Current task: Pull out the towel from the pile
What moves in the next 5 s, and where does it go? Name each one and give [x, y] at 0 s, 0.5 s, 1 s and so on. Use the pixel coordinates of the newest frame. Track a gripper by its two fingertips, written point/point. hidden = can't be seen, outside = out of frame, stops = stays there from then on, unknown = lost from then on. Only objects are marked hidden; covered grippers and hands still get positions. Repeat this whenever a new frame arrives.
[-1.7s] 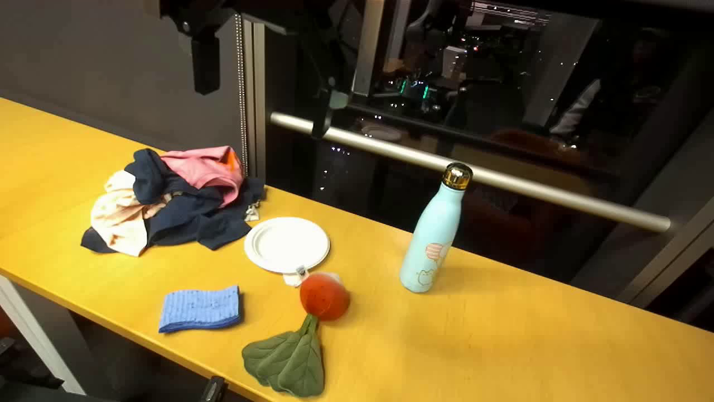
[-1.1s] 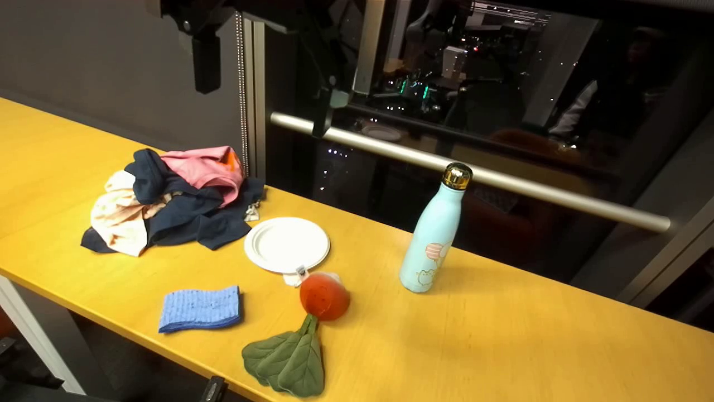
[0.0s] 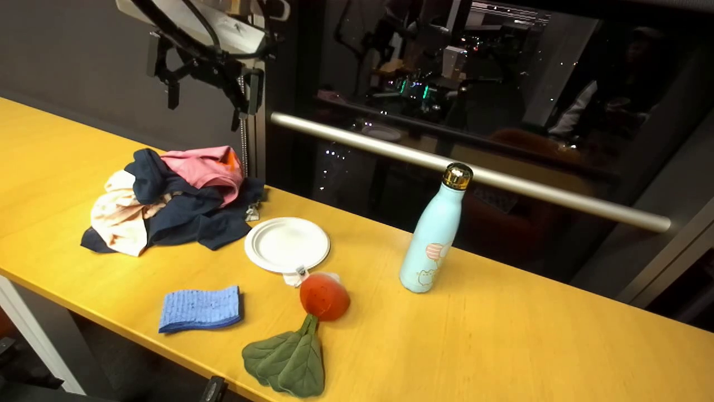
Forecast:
pink garment with orange print: [204, 172] [204, 172] [204, 172] [204, 172] [205, 174] [204, 174] [195, 158] [175, 151] [152, 148] [130, 145] [126, 143]
navy blue garment: [182, 209] [182, 209] [182, 209] [182, 209] [182, 209] [183, 208] [185, 200] [181, 197] [175, 196] stops
gripper: [235, 129]/[178, 109] [248, 154]/[199, 140] [249, 163]/[205, 154] [242, 167]/[201, 160] [229, 176]/[191, 169] [213, 176]/[198, 173] [197, 155]/[194, 155] [181, 112]/[177, 111] [126, 99]/[122, 97] [129, 139]/[116, 133] [150, 114]/[109, 88]

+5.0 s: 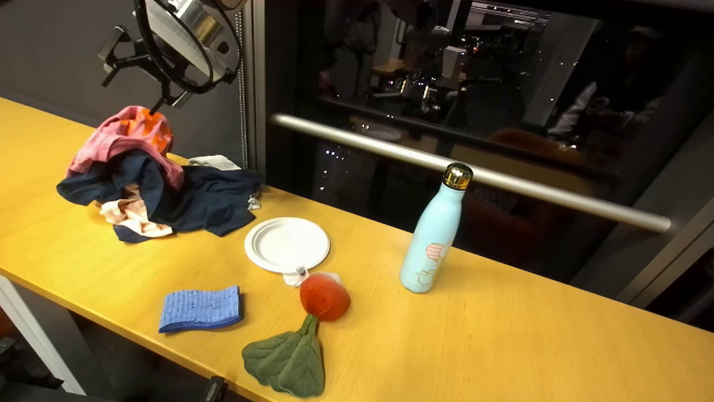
pink garment with orange print: [126, 143] [126, 143] [126, 143] [126, 143] [126, 143] [126, 143] [126, 144] [130, 147] [136, 148] [134, 143] [109, 152]
navy blue garment: [170, 197] [170, 197] [170, 197] [170, 197] [170, 197] [170, 197] [170, 197] [174, 197] [180, 195] [179, 188] [176, 173]
pale peach cloth: [133, 212] [133, 212] [133, 212] [133, 212] [133, 212] [133, 212] [133, 212] [134, 212] [137, 211] [140, 210] [147, 209]
white towel: [221, 180] [221, 180] [221, 180] [221, 180] [221, 180] [221, 180] [221, 180] [224, 182] [228, 183] [220, 173] [195, 148]
gripper: [150, 114]/[109, 88] [213, 143]/[168, 122] [226, 173]/[185, 162] [241, 169]/[204, 164] [241, 166]/[205, 162] [244, 169]/[209, 169] [238, 167]/[204, 168] [238, 172]/[213, 176] [232, 169]/[225, 170] [214, 154]/[209, 155] [177, 119]/[171, 118]

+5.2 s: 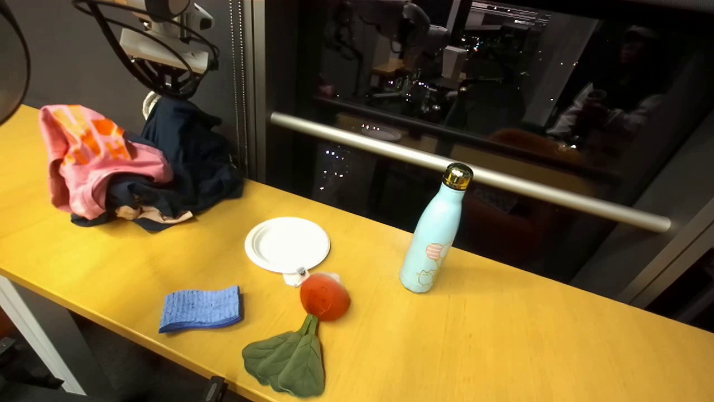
pink garment with orange print: [95, 159] [73, 185] stops
navy blue garment: [175, 165] [164, 156] [158, 167] [158, 174] stops
white towel: [182, 135] [153, 122] [132, 139] [137, 141] [139, 142] [139, 141] [139, 141] [140, 140] [142, 138] [144, 137] [156, 122]
gripper: [173, 101]/[167, 100] [143, 91]/[136, 88] [116, 128]/[109, 125] [134, 146]/[107, 136] [165, 132]/[113, 121] [183, 119]/[136, 113] [170, 112]/[124, 107] [157, 113]/[109, 108] [145, 122]/[121, 120] [138, 120]/[135, 120] [151, 86]/[148, 86]

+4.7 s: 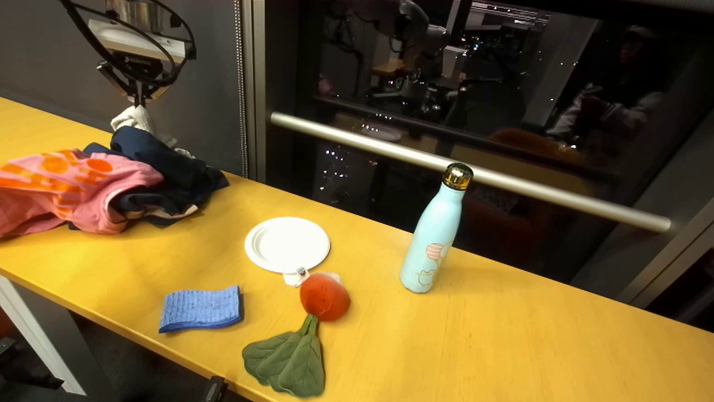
white towel: [145, 136] [161, 115] [177, 93] [190, 79] [191, 96] [189, 121] [183, 170] [177, 219] [173, 236] stops
gripper: [143, 112]/[140, 112] [147, 67]/[144, 66] [157, 23]/[154, 22] outside outside [186, 37]/[182, 36] [174, 104]/[171, 104] [186, 171]/[183, 170] [207, 227]/[204, 226] [225, 189]/[200, 186] [236, 148]/[194, 144]

